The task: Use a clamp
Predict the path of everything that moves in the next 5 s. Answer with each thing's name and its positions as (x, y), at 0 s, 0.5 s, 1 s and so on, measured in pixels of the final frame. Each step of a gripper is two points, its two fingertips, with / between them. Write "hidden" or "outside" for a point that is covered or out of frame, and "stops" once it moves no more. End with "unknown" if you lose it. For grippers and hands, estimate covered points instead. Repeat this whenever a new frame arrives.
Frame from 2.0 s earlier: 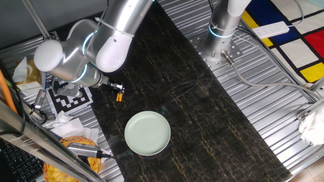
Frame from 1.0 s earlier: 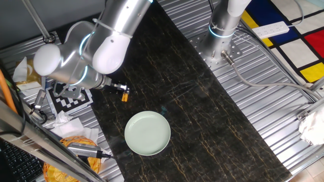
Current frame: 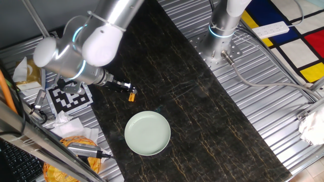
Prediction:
orange clothespin clamp: (133, 96) (132, 97) (132, 96) (132, 96) (133, 97) (136, 99) (138, 100) (139, 102) (139, 103) stops
gripper: (134, 91)/(132, 91) (134, 92)/(132, 92) (134, 92)/(132, 92) (134, 92)/(132, 92) (134, 91)/(132, 91) (134, 92)/(132, 91) (138, 94)/(136, 94) (142, 97)/(140, 96) (139, 99)/(137, 99) stops

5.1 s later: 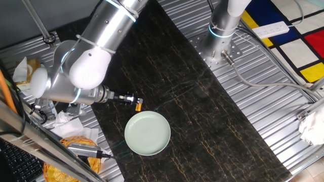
orange clothespin clamp: (139, 105) (138, 106) (139, 105) (141, 106) (142, 106) (143, 107) stops
gripper: (140, 101)/(138, 100) (140, 101)/(138, 101) (141, 101)/(139, 100) (140, 101)/(138, 101) (141, 100)/(139, 100) (144, 102)/(143, 101) (146, 101)/(144, 101) (144, 102)/(142, 102) (149, 101)/(147, 101) (145, 99)/(144, 99) (145, 100)/(144, 99)

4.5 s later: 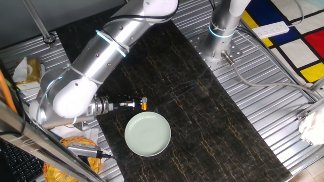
gripper: (145, 99)/(144, 99) (145, 100)/(144, 99) (145, 101)/(144, 100) (146, 101)/(145, 100) (148, 101)/(147, 100) (149, 103)/(147, 102) stops

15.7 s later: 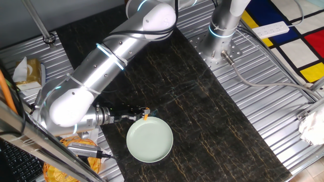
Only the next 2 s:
pale green plate: (150, 140) (152, 139) (154, 139) (155, 140) (160, 136)

